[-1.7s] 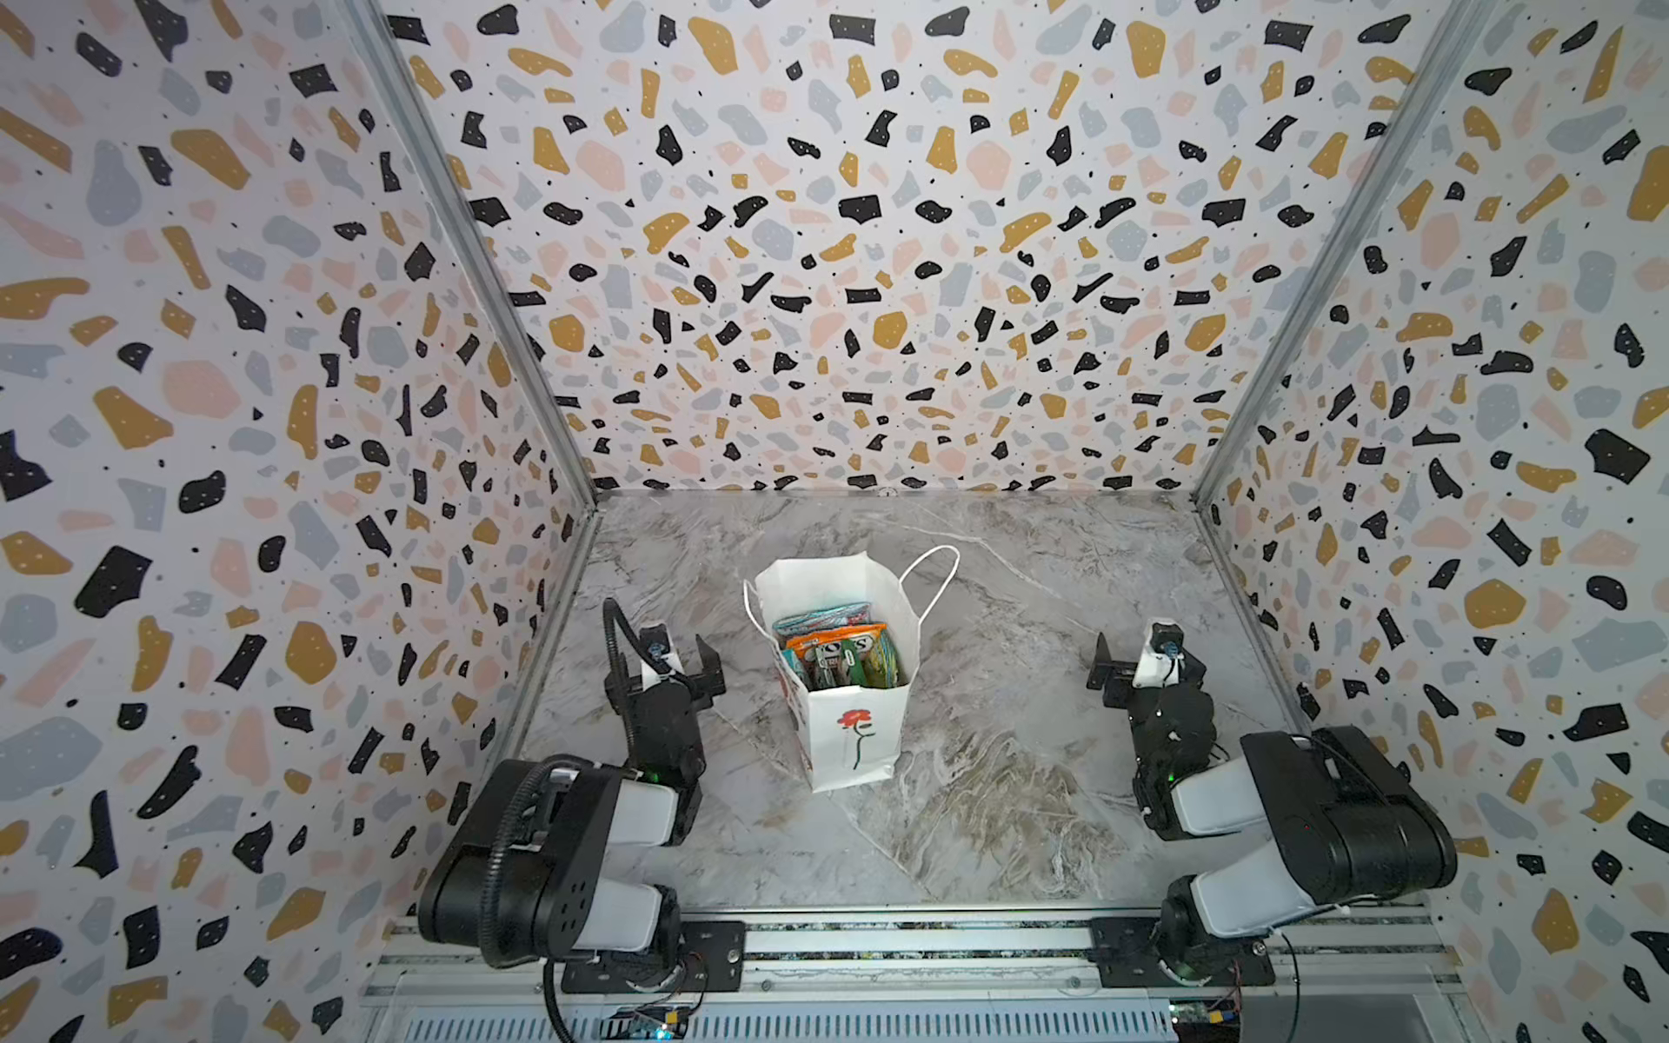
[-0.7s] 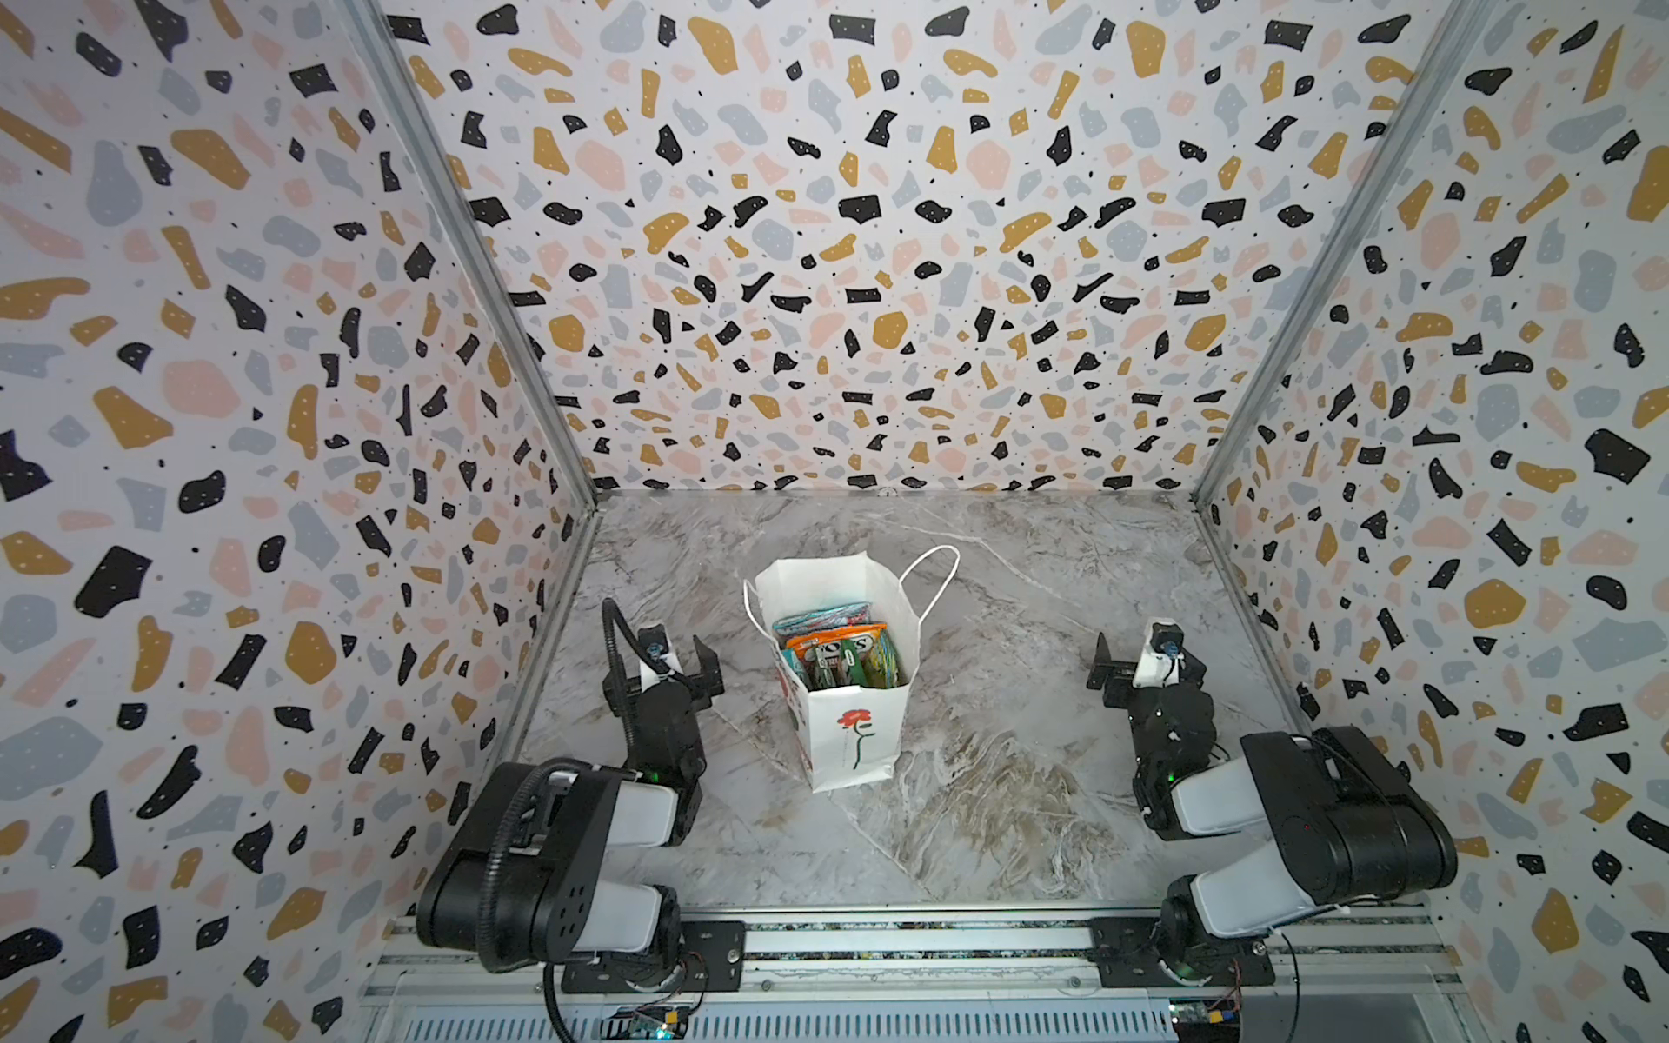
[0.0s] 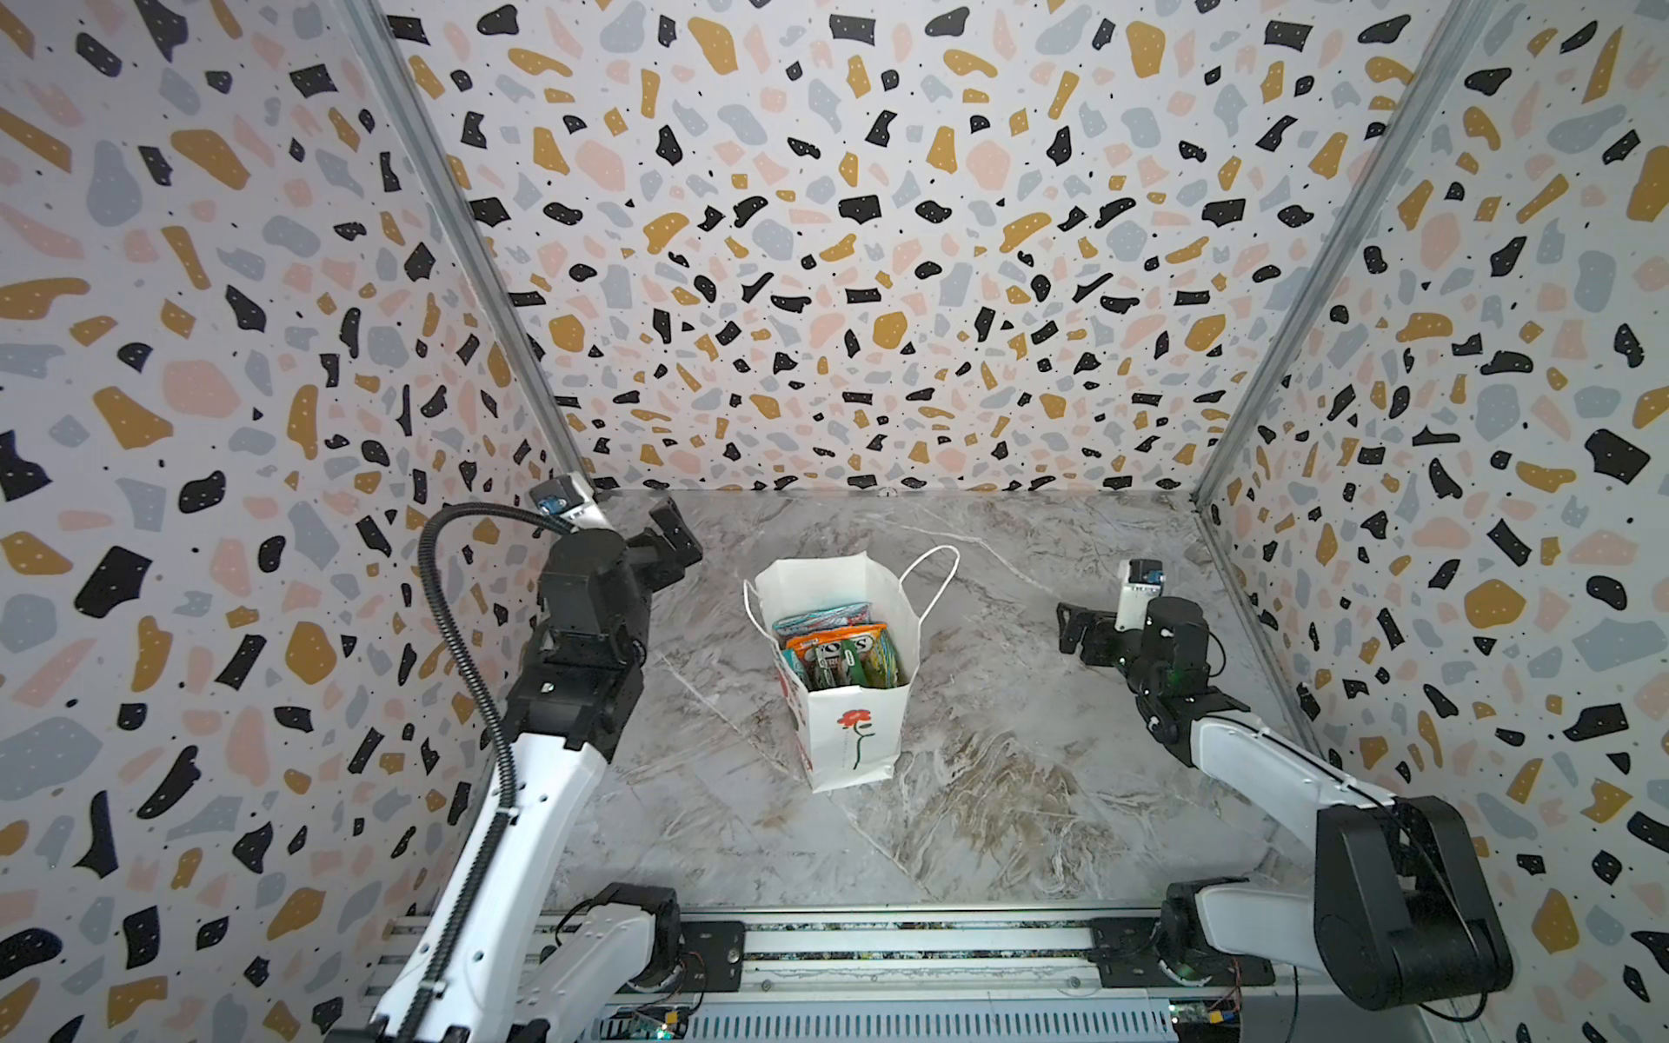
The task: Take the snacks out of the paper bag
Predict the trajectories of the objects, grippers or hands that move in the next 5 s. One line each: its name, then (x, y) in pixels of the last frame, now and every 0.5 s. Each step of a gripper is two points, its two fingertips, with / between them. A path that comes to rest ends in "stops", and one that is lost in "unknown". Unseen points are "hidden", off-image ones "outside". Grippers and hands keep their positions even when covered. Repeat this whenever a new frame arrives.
white paper bag: (842, 670) (842, 670) (842, 670) (845, 669) (843, 653) (831, 617) (816, 576) (840, 616) (855, 648) stops
orange snack packet: (840, 654) (840, 654) (840, 654) (841, 653) (846, 641) (842, 609) (824, 566) (850, 609) (868, 632) stops
teal snack packet: (824, 634) (824, 634) (824, 634) (827, 632) (843, 623) (851, 595) (834, 555) (863, 600) (881, 623) stops
green snack packet: (853, 673) (853, 673) (853, 673) (854, 672) (848, 659) (829, 627) (806, 584) (836, 629) (857, 656) stops
robot's left gripper: (598, 536)/(672, 502) (714, 562)/(769, 545) (746, 583)/(786, 572) (767, 573)/(769, 572) (803, 530)/(805, 530) (849, 476)/(851, 476) (875, 469)/(876, 470) (923, 546)/(924, 547) (937, 549)/(938, 550) (932, 541)/(934, 542) (928, 537)/(930, 537)
robot's right gripper: (1059, 608)/(1117, 613) (1004, 628)/(1057, 624) (961, 661)/(1011, 649) (938, 688)/(984, 672) (897, 718)/(938, 696) (850, 690)/(891, 674) (825, 660)/(866, 647) (944, 673)/(995, 669) (973, 633)/(1027, 621) (897, 681)/(925, 644) (877, 687)/(901, 663)

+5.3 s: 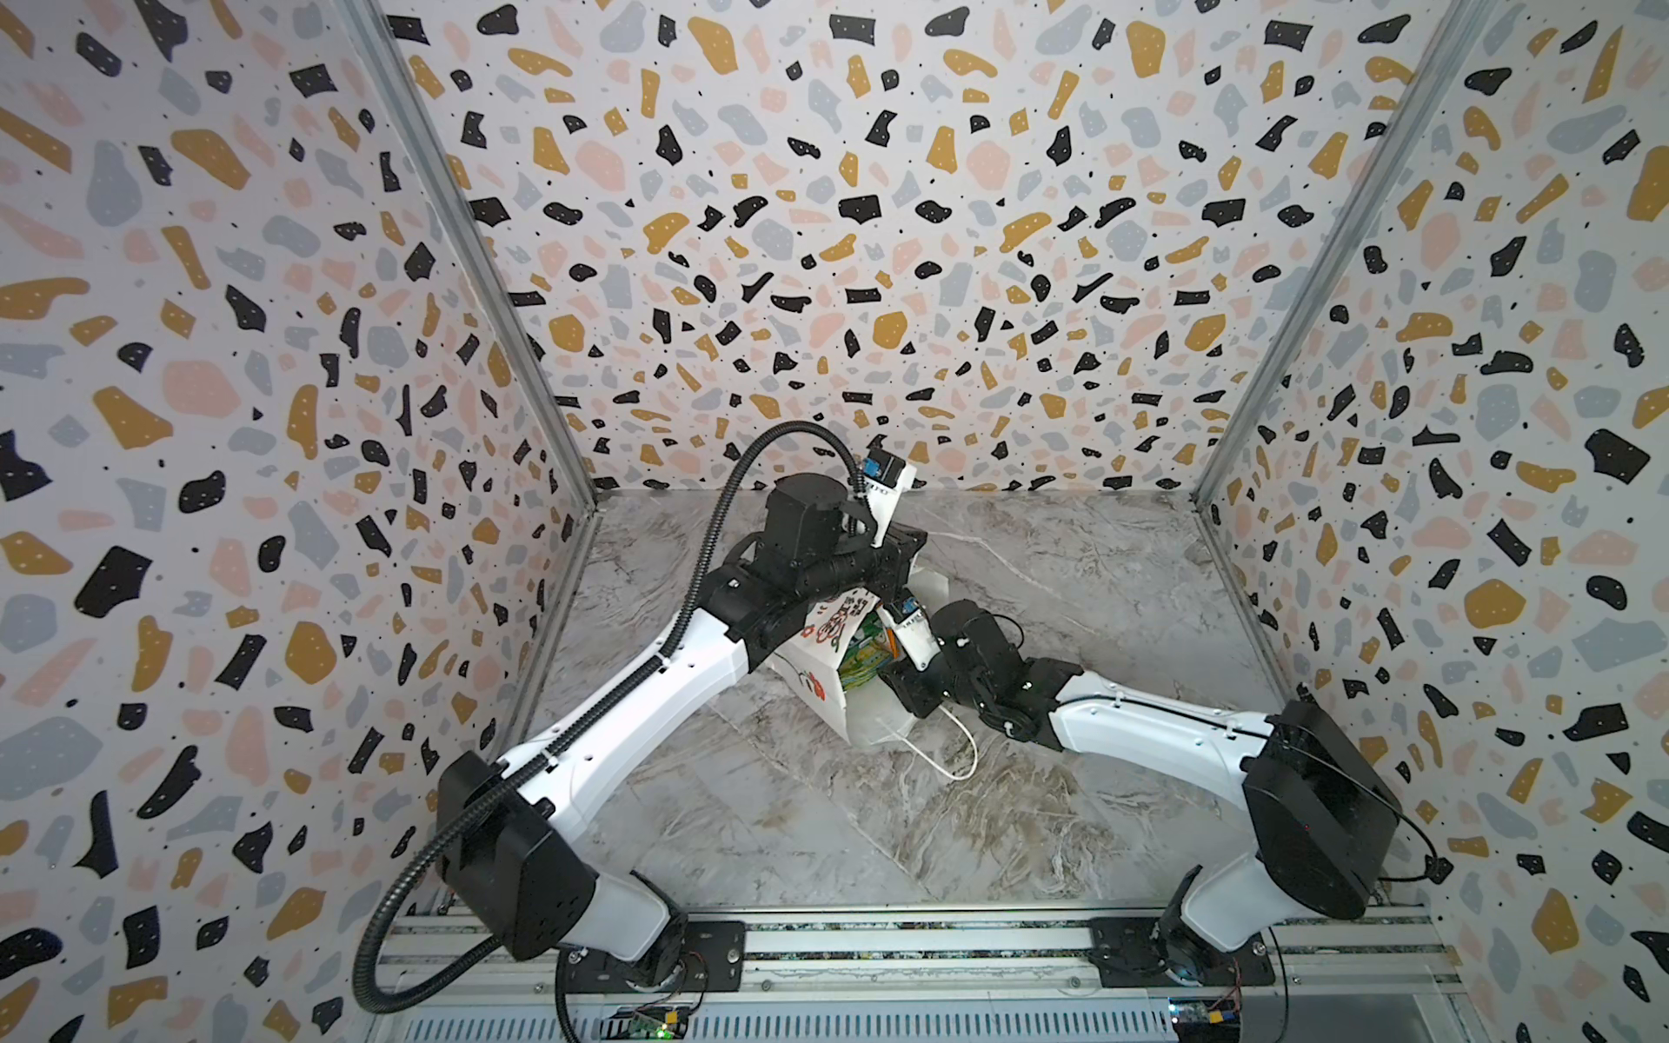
orange snack packet: (868, 634) hidden hidden hidden hidden hidden hidden (891, 621) (918, 628) (960, 621) (1061, 589)
robot's left gripper: (928, 539)/(930, 540) (928, 542)/(929, 543) (926, 544)/(928, 545) (924, 542)/(926, 543) (927, 546)/(929, 548) (927, 548)/(928, 549) (907, 540)/(909, 541) stops
robot's right gripper: (881, 670)/(906, 650) (884, 646)/(899, 636) (885, 634)/(901, 625) (890, 646)/(908, 636) (882, 632)/(901, 623) (884, 628)/(893, 623) (890, 638)/(891, 638) (906, 649)/(907, 648) (923, 648)/(924, 648) (962, 609)/(962, 608) (1057, 579)/(1058, 578)

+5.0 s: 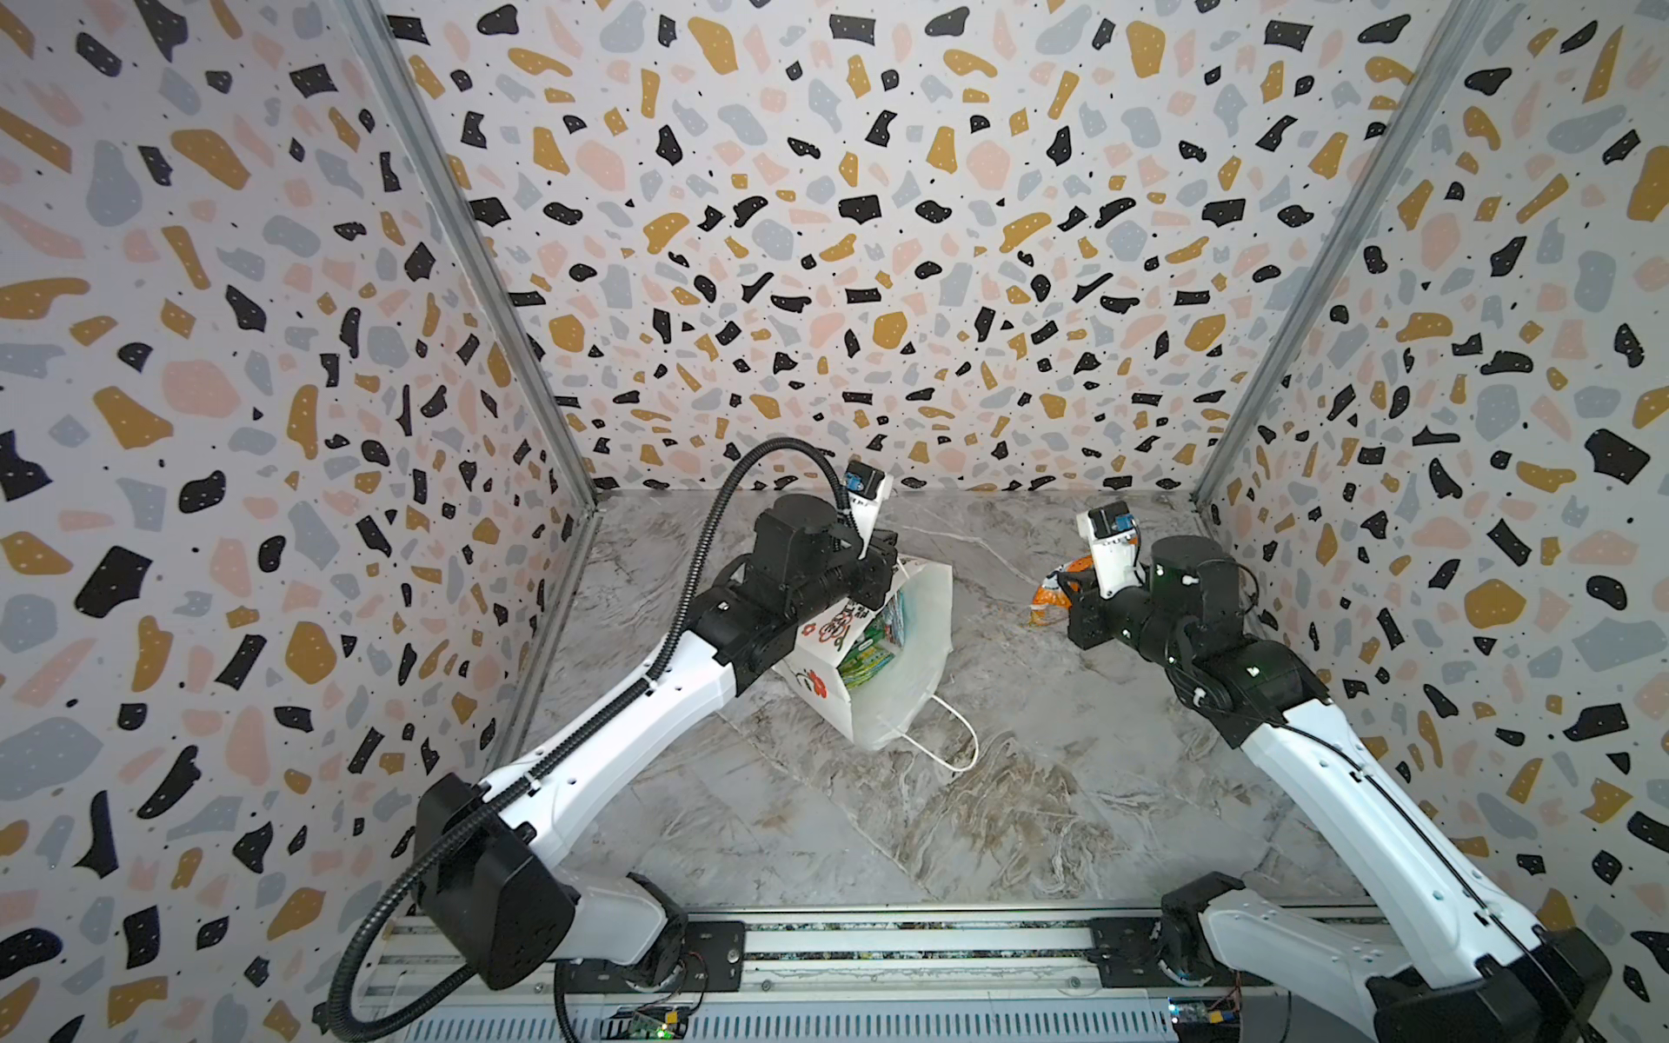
orange snack packet: (1061, 589) (1014, 613) (982, 567) (997, 584) (1003, 584) stops
robot's right gripper: (1057, 579)/(1058, 578) (1011, 598)/(1011, 597) (968, 566)/(969, 566) (1009, 599)/(1010, 599) (1023, 600)/(1033, 598) (1041, 582)/(1071, 579) (994, 588)/(1021, 576) (912, 645)/(931, 625) (885, 679)/(903, 662) (884, 663)/(906, 649) (882, 637)/(902, 628)

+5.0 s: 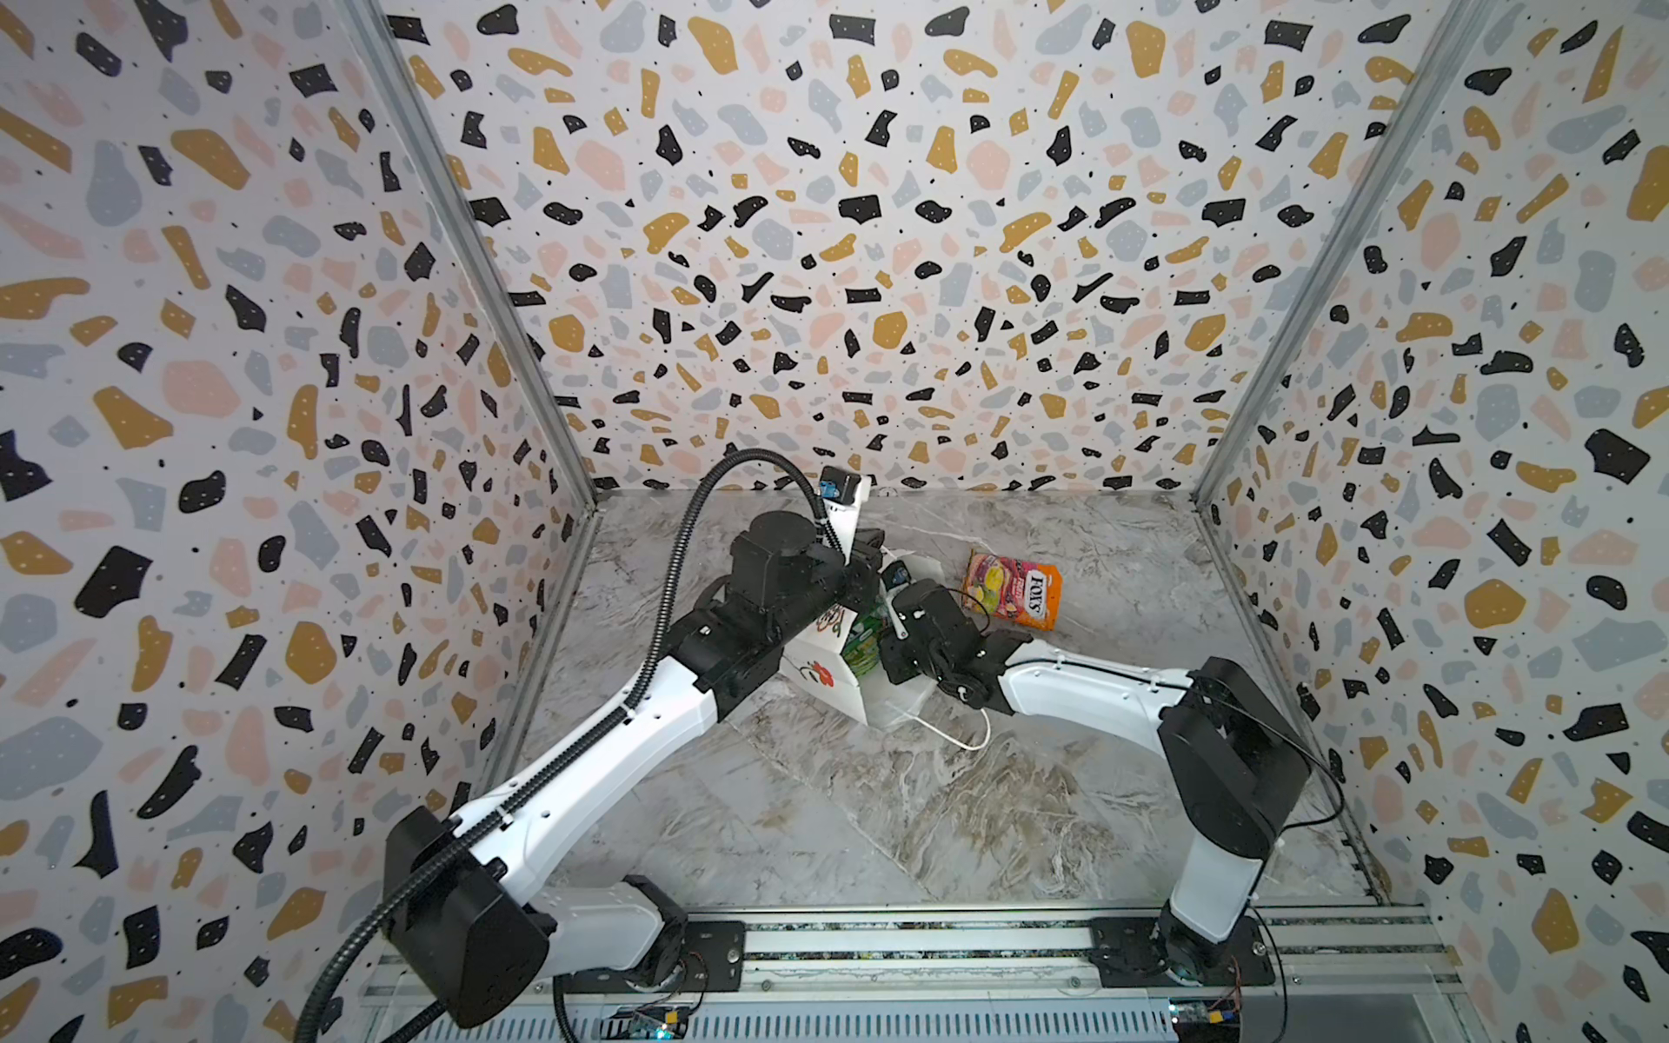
robot's right gripper: (882, 637)/(902, 628) (886, 619)/(907, 612) (876, 614)/(895, 608) (877, 613)/(878, 613) (898, 614)/(899, 614) (917, 624)/(918, 624) (909, 637)/(916, 632) (891, 640)/(912, 630) (887, 638)/(915, 627) (885, 625)/(886, 624) (902, 617)/(902, 617)

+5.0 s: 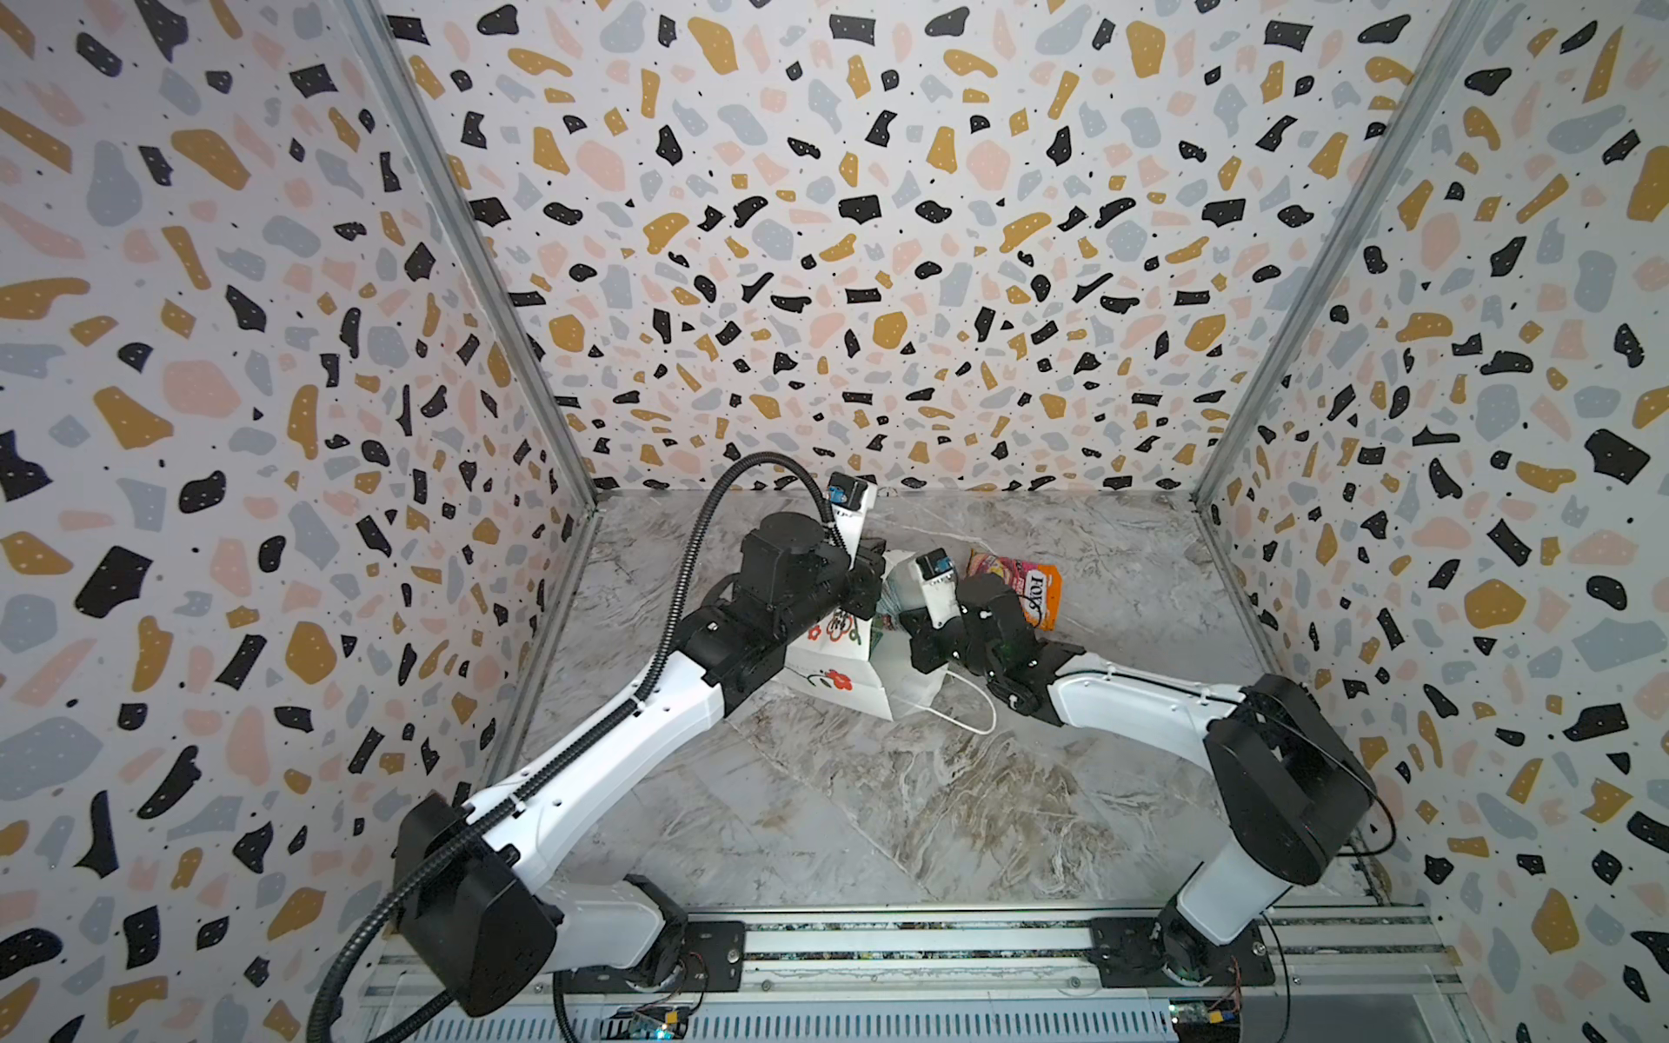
teal snack packet: (900, 592) (899, 597) (894, 601) hidden (892, 602) (904, 596) (923, 587) (1029, 556) (1115, 567) (1099, 601) (1101, 605)
robot's right gripper: (902, 617)/(902, 617) (884, 643)/(899, 633) (880, 645)/(904, 631) (868, 626)/(899, 611) (878, 618)/(880, 617) (906, 628)/(907, 628) (940, 621)/(941, 620) (1033, 565)/(1034, 564) (1108, 587)/(1109, 587) (1096, 605)/(1097, 605) (1119, 622)/(1122, 623)

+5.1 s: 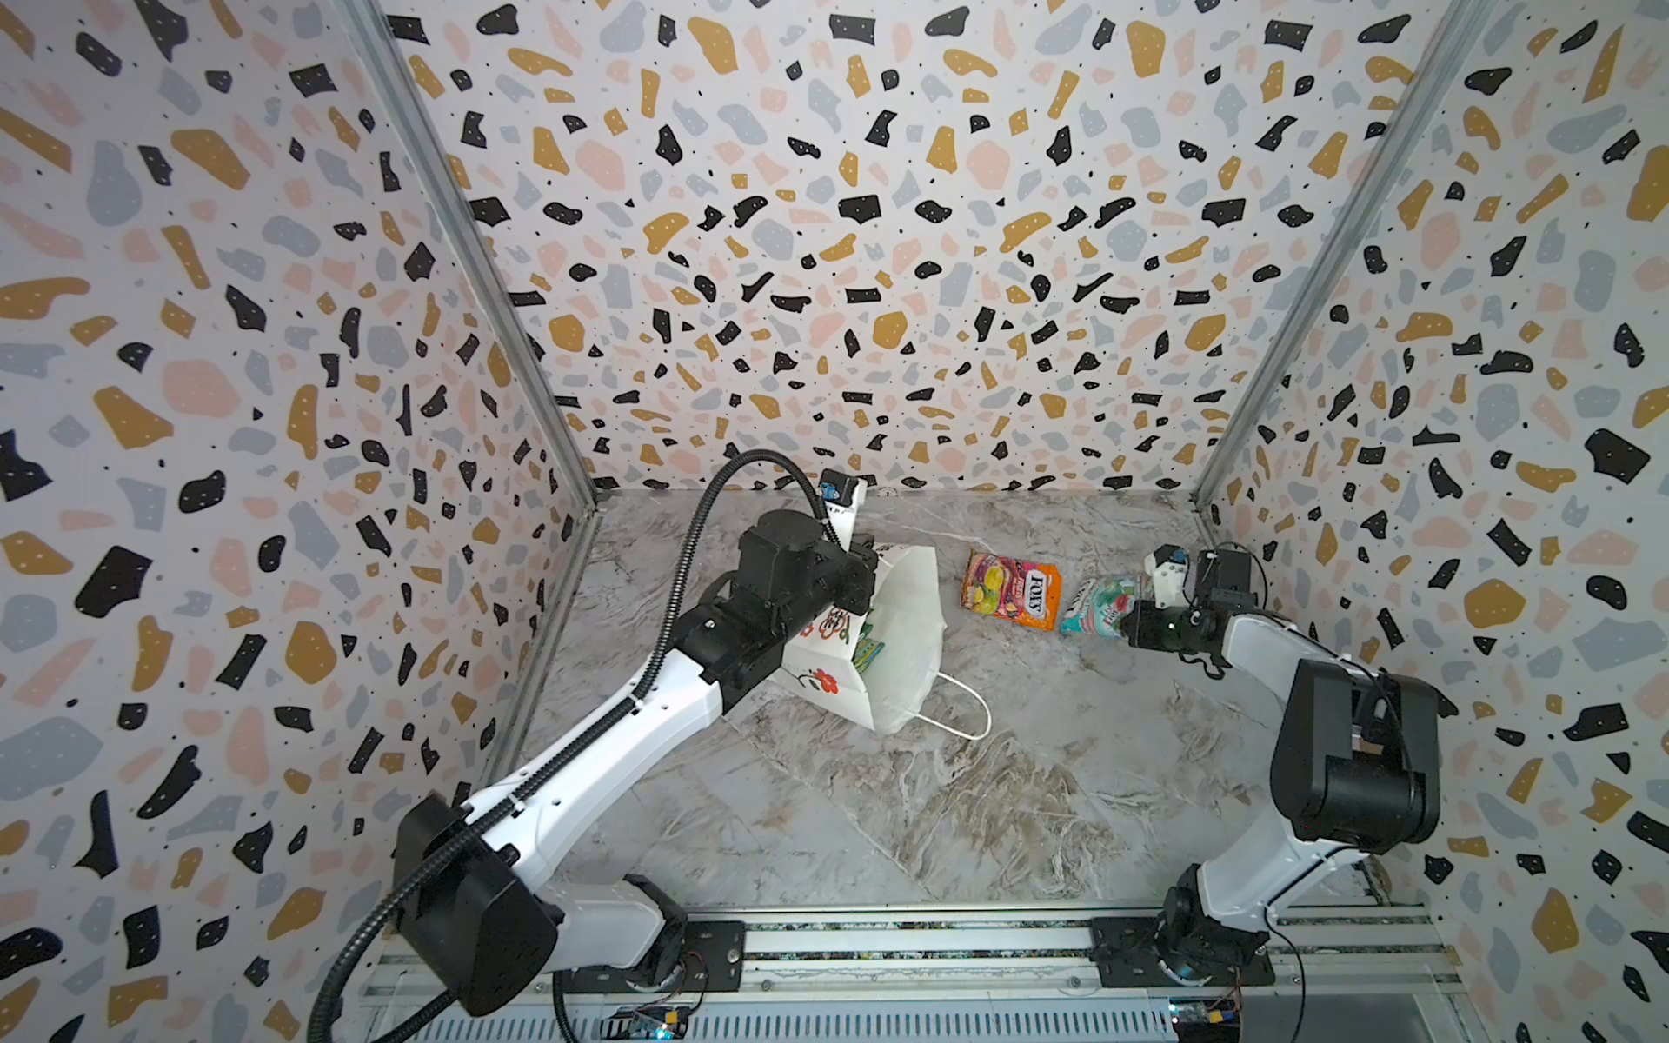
robot's left gripper: (871, 540)/(873, 541) (873, 541)/(875, 542) (886, 548)/(888, 549) (895, 550)/(897, 551) (897, 552)/(899, 553) (895, 573)/(896, 574) (889, 584)/(890, 585) (890, 588)/(891, 590) (890, 588)/(892, 590) (883, 581)/(885, 582) (857, 562)/(859, 563)
robot's right gripper: (1121, 624)/(1127, 625) (1117, 624)/(1146, 629) (1106, 591)/(1135, 597) (959, 656)/(978, 644) (884, 703)/(902, 692) (848, 681)/(866, 678) (847, 635)/(861, 642) (842, 622)/(854, 630) (834, 622)/(846, 630) (833, 622)/(833, 623) (849, 624)/(850, 624)

